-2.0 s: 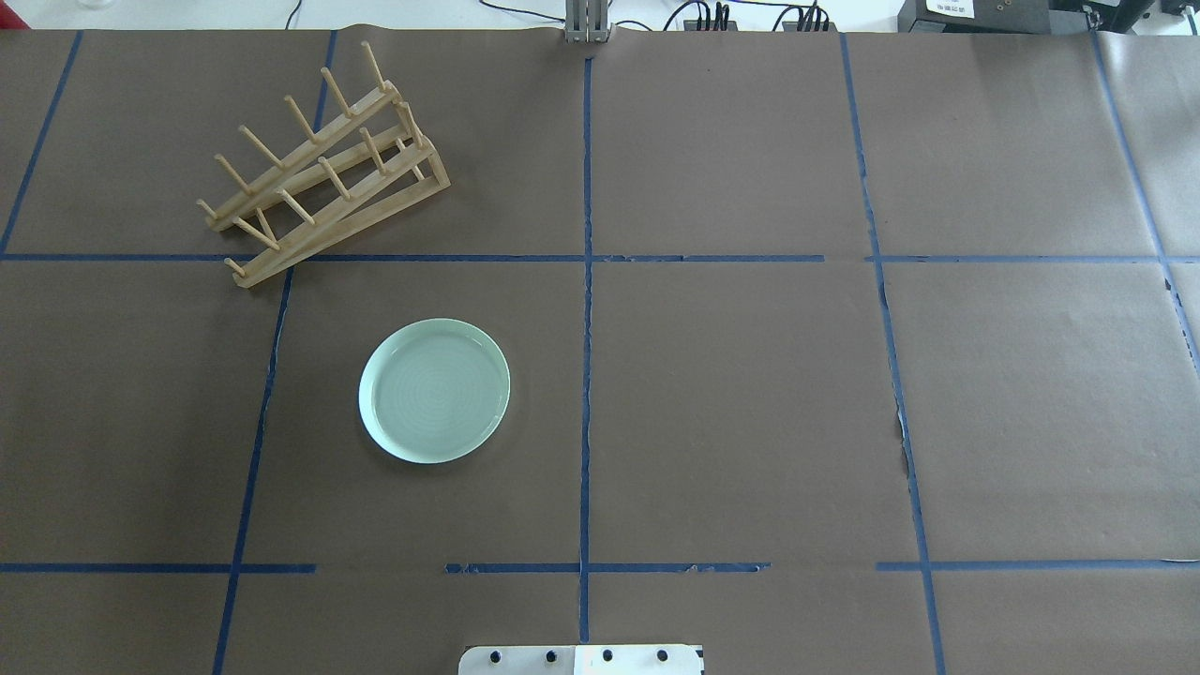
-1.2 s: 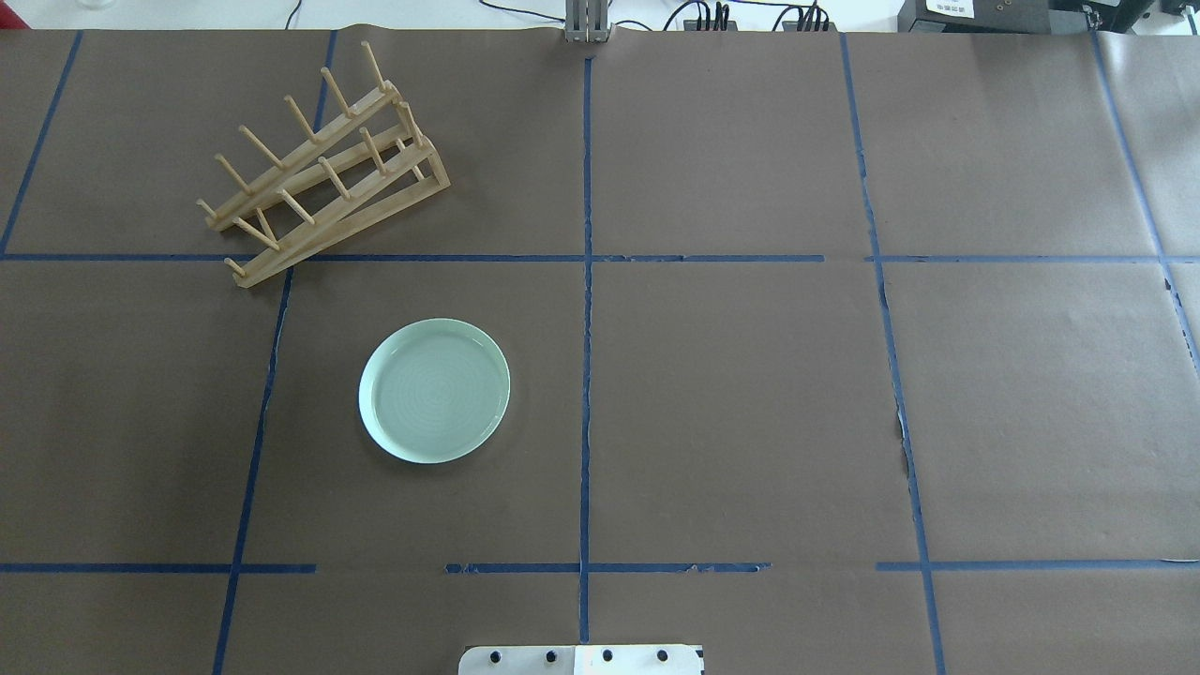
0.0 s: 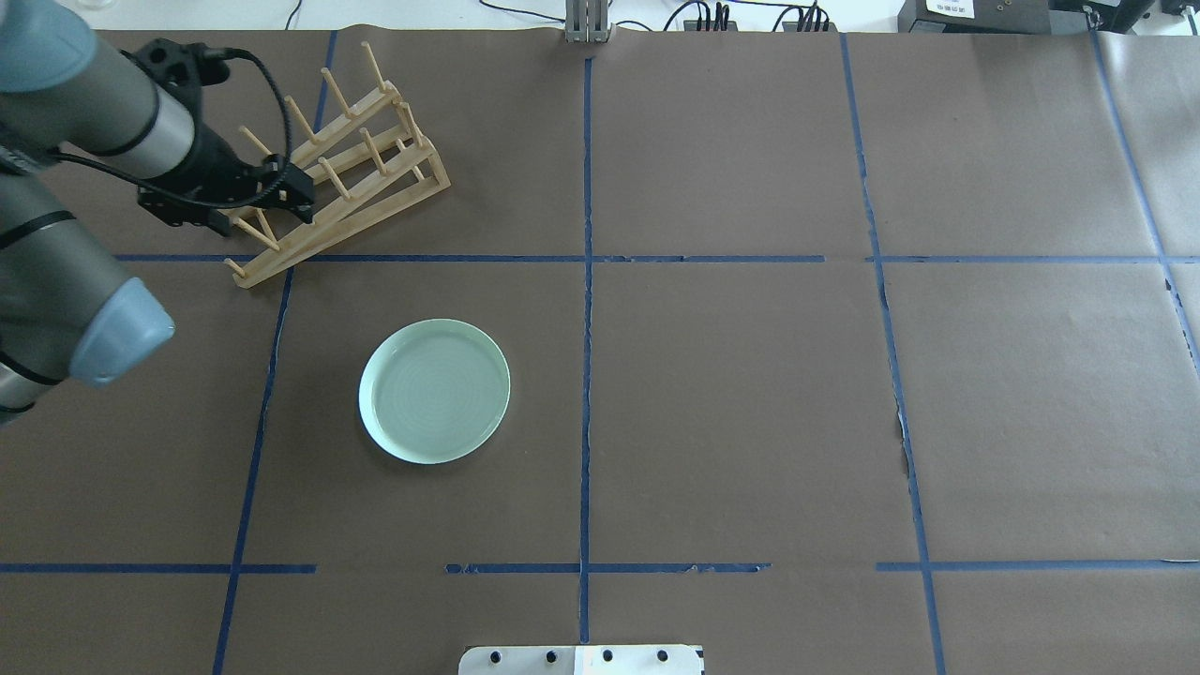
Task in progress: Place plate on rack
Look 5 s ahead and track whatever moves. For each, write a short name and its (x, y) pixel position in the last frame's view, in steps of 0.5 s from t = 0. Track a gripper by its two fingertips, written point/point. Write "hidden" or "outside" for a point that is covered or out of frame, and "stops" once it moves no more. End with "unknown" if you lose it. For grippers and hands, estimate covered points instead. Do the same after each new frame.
pale green plate: (435, 390) (435, 390) (435, 390) (435, 390) (435, 390) (438, 383) (445, 365) (451, 346) (462, 247) (408, 133) (344, 44)
robot's left gripper: (224, 225)/(300, 214) (366, 273)/(439, 253) (449, 328)/(514, 304) (472, 351)/(520, 333) (481, 354)/(510, 344) (490, 353)/(500, 349) (490, 352)/(495, 351) (512, 320)/(514, 319) (520, 200)/(522, 199) (438, 44)/(440, 43) outside

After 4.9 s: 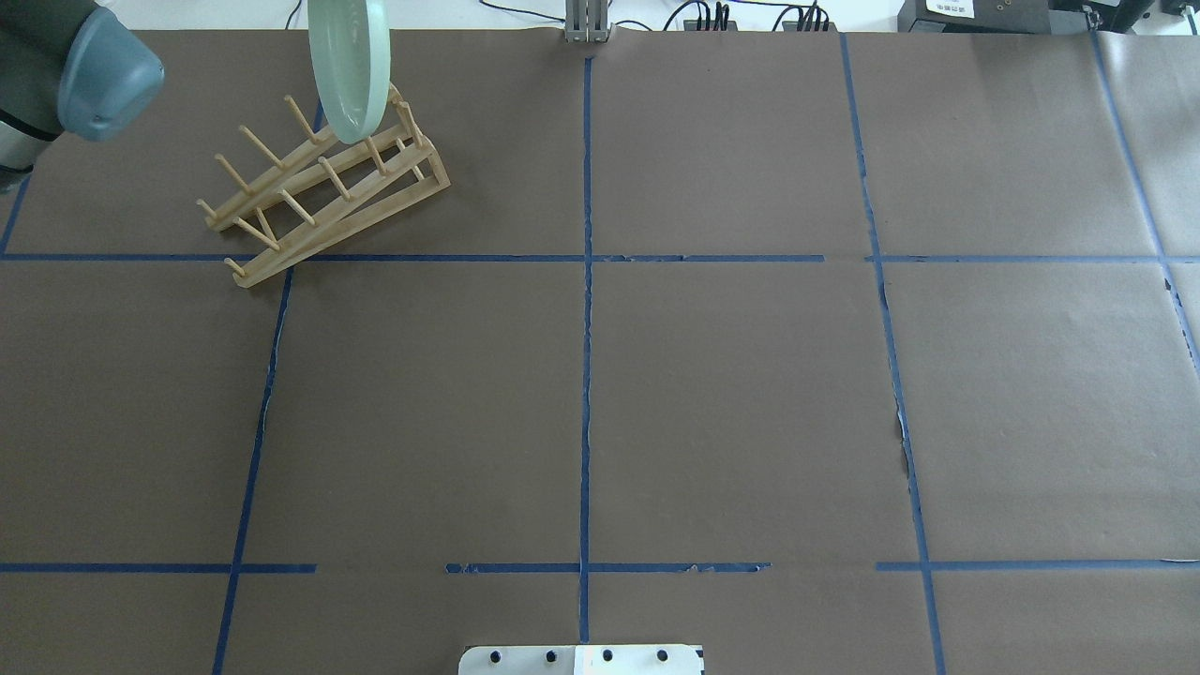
pale green plate: (349, 54) (328, 6) (321, 1) (328, 0) (343, 0) (349, 25) (342, 47) (354, 63) (366, 79) stops
robot's left gripper: outside outside outside outside outside outside outside (340, 39)/(341, 38) (344, 56)/(349, 43) (297, 54)/outside (204, 75)/(244, 31)

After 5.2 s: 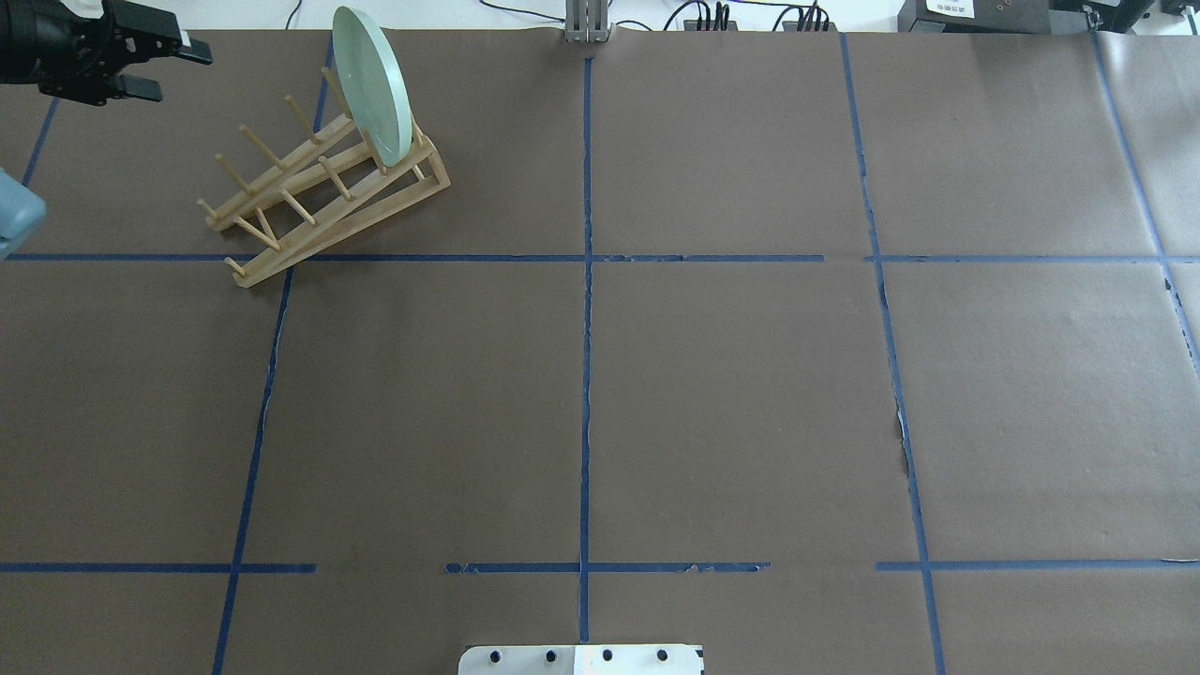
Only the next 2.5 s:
robot's left gripper: (160, 90)/(207, 57) outside/(45, 121) outside outside outside outside

